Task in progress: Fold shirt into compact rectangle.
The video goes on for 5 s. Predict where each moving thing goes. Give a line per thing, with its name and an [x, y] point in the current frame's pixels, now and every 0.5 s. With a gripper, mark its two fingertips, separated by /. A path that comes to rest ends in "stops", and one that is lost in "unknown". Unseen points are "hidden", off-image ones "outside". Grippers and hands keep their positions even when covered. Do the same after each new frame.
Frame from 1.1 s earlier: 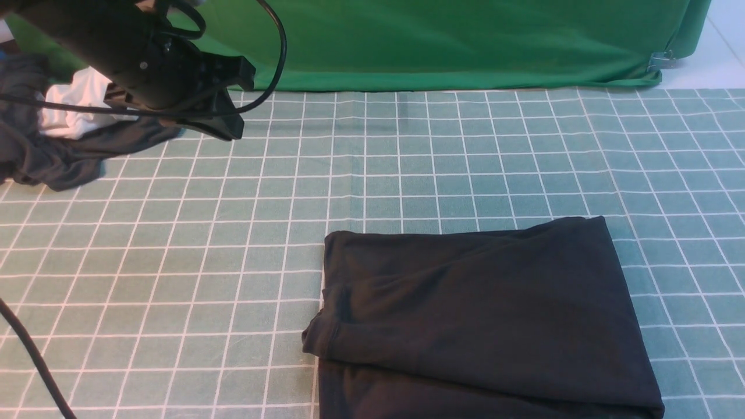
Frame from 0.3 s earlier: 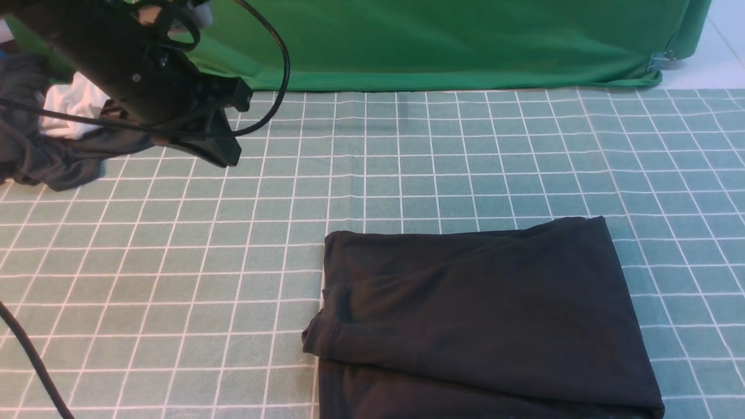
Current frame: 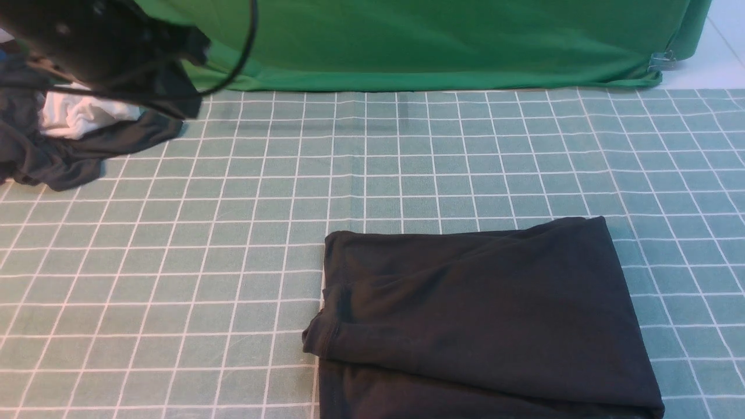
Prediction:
robot's left gripper: [189, 108]/[190, 108] [124, 40]/[126, 40] [110, 194]/[112, 194] [65, 219]/[67, 219] [52, 289]/[54, 290] [33, 322]/[34, 323] [41, 332]/[43, 333] [46, 349]/[48, 349] [58, 356]/[59, 356] stops

